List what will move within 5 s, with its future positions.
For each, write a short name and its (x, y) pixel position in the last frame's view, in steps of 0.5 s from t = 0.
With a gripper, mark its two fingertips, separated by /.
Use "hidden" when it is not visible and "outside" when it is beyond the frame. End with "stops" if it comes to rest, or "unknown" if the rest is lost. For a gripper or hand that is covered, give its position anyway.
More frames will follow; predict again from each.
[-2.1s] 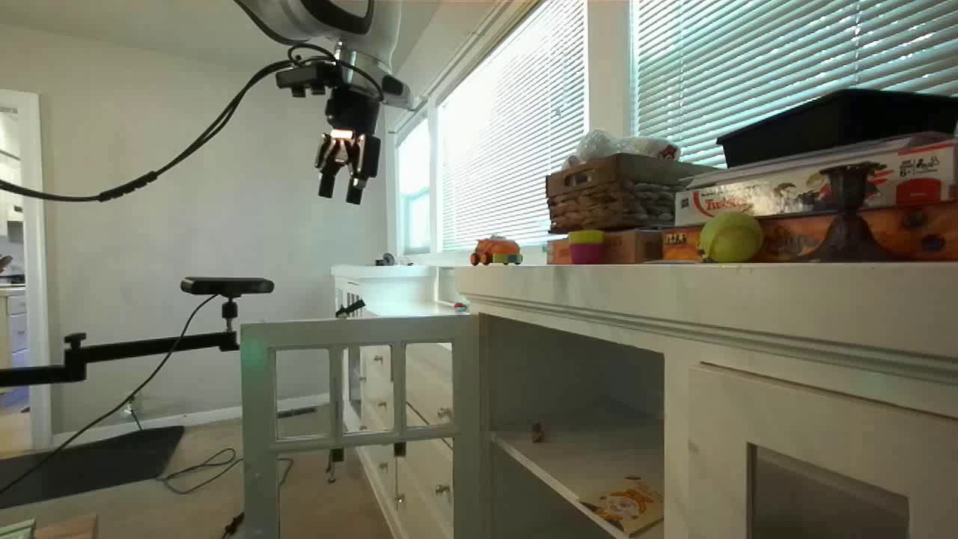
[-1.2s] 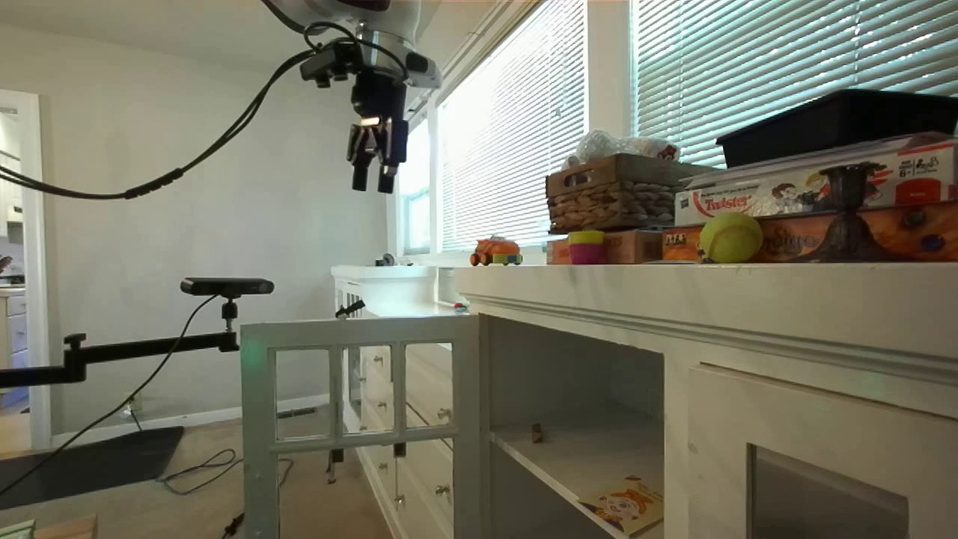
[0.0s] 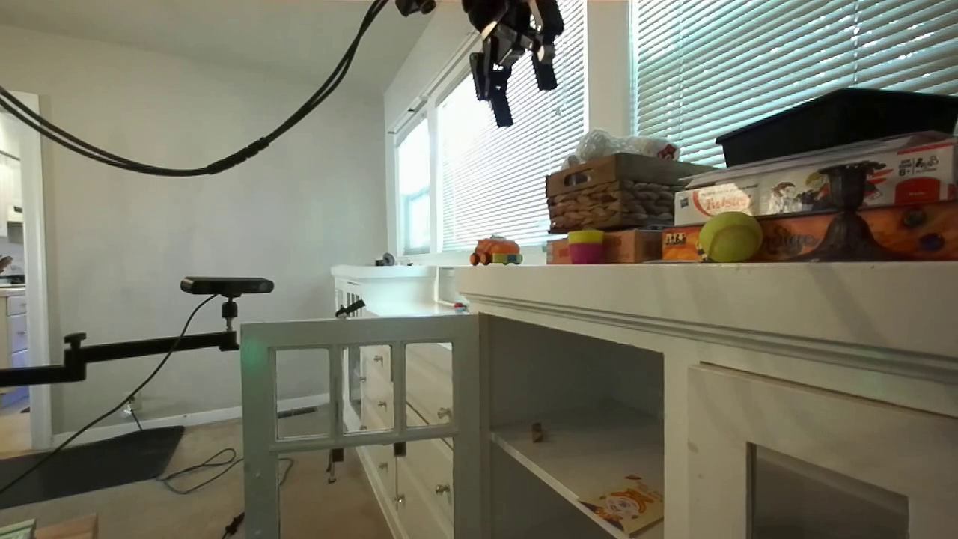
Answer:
gripper: (550, 88)/(510, 124) (583, 82)/(528, 116) (649, 76)/(577, 110) (664, 73)/(590, 108) (669, 58)/(596, 92) (746, 28)/(668, 71) (729, 49)/(658, 86) (744, 62)/(675, 96) (767, 71)/(703, 105) (792, 90)/(731, 123) (806, 108)/(747, 139)

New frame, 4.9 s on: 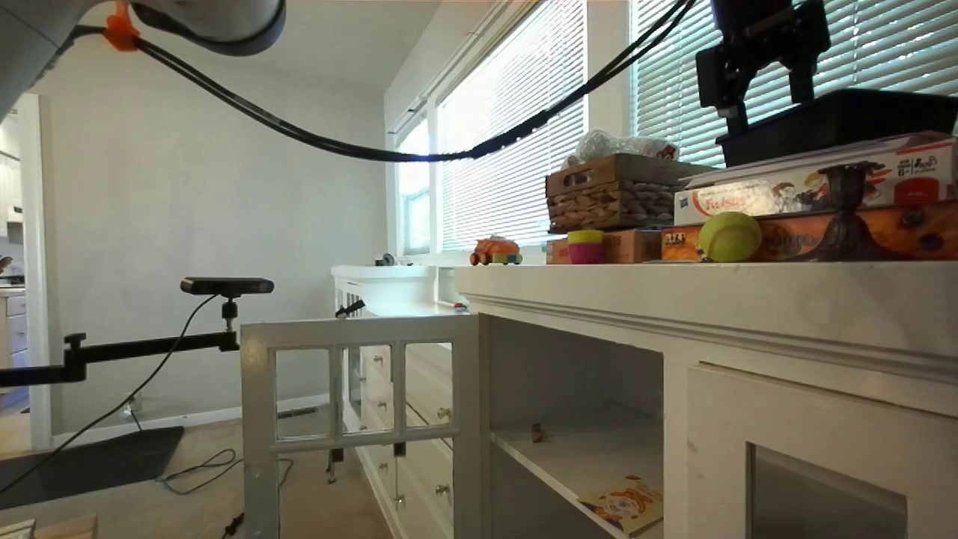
black plastic tray: (838, 126) (838, 126) (838, 126) (837, 122) (840, 104) (866, 66) (905, 37) (919, 51) (933, 62) (946, 69) (954, 75)
gripper: (804, 103)/(744, 135) (798, 133)/(761, 151) (785, 145)/(778, 149) (783, 143)/(776, 146) (786, 124)/(779, 128) (816, 77)/(808, 81) (856, 20)/(843, 26) (851, 48)/(835, 54) (865, 54)/(846, 60) (905, 58)/(882, 66) outside/(933, 53)

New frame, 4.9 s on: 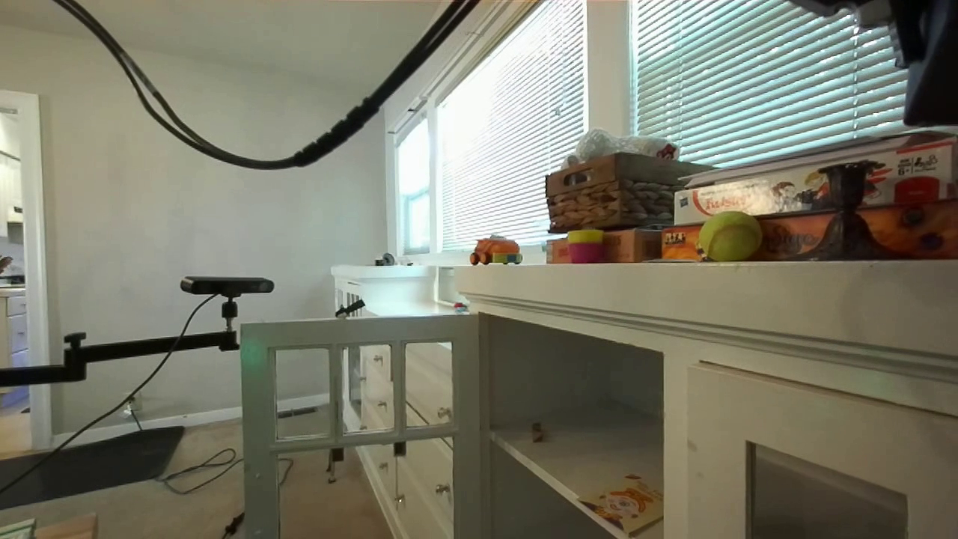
black plastic tray: (953, 70) (955, 105) (955, 150) (946, 150) (941, 136) (947, 112) hidden hidden hidden hidden hidden
gripper: outside/(931, 54) outside outside (914, 163)/(889, 170) (913, 166)/(889, 173) (945, 102)/(920, 112) outside outside outside outside outside

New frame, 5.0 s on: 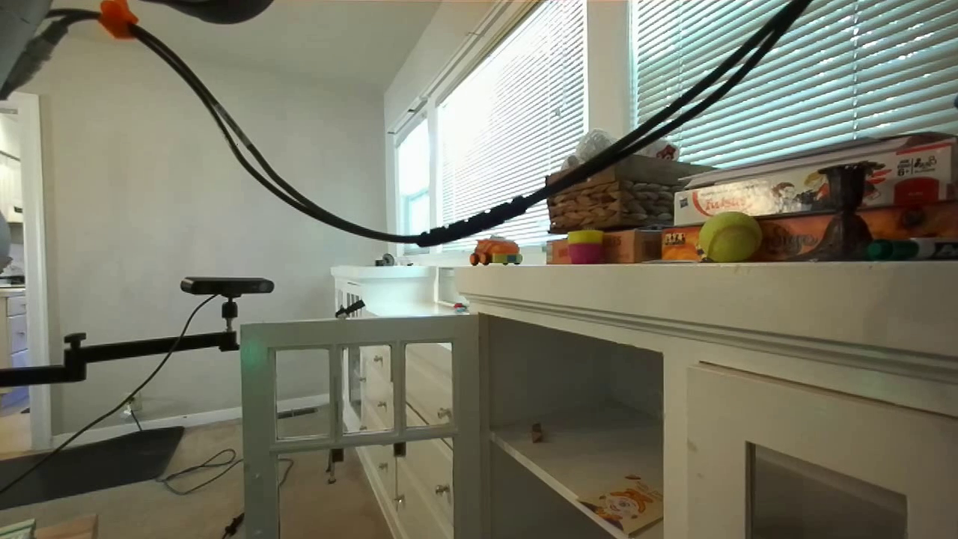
gripper: outside outside outside outside outside/(869, 94) (680, 75)/(592, 93) (581, 162)/(510, 162) (597, 170)/(524, 174) (584, 212)/(521, 218) (556, 241)/(505, 246) (547, 256)/(495, 257)

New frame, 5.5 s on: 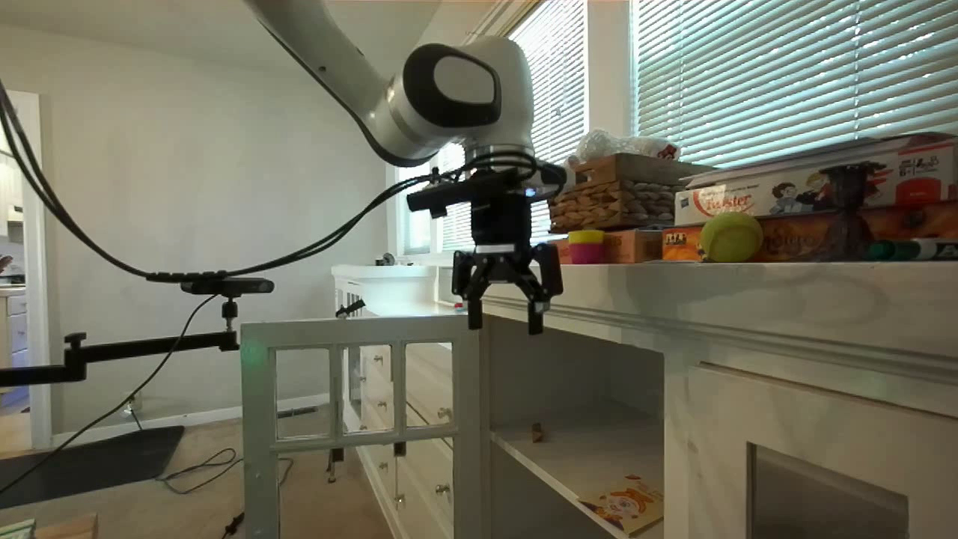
gripper: (535, 333)/(479, 329) (529, 394)/(473, 388) (520, 426)/(467, 418) (530, 443)/(473, 438) (566, 465)/(507, 475) (585, 444)/(531, 466) (583, 442)/(528, 468) (587, 439)/(534, 475) (601, 447)/(552, 488) (594, 474)/(544, 506) (599, 479)/(556, 499)

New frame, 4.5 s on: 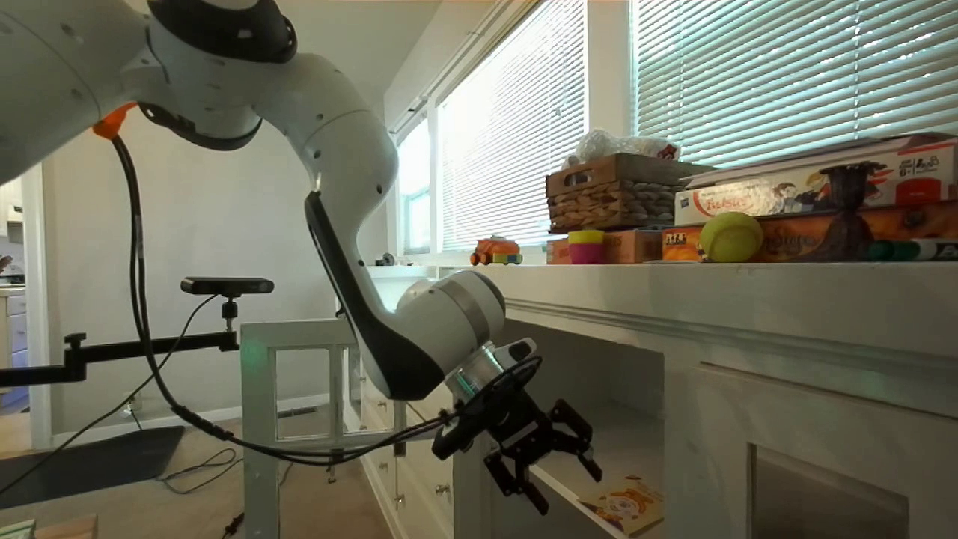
gripper: (594, 475)/(545, 506) (600, 479)/(557, 498) (602, 481)/(561, 497) (613, 473)/(576, 489) (597, 490)/(573, 499) (606, 482)/(594, 481) (629, 483)/(620, 482) (632, 482)/(623, 481) (639, 486)/(630, 483) (658, 475)/(646, 471) (665, 474)/(651, 468)

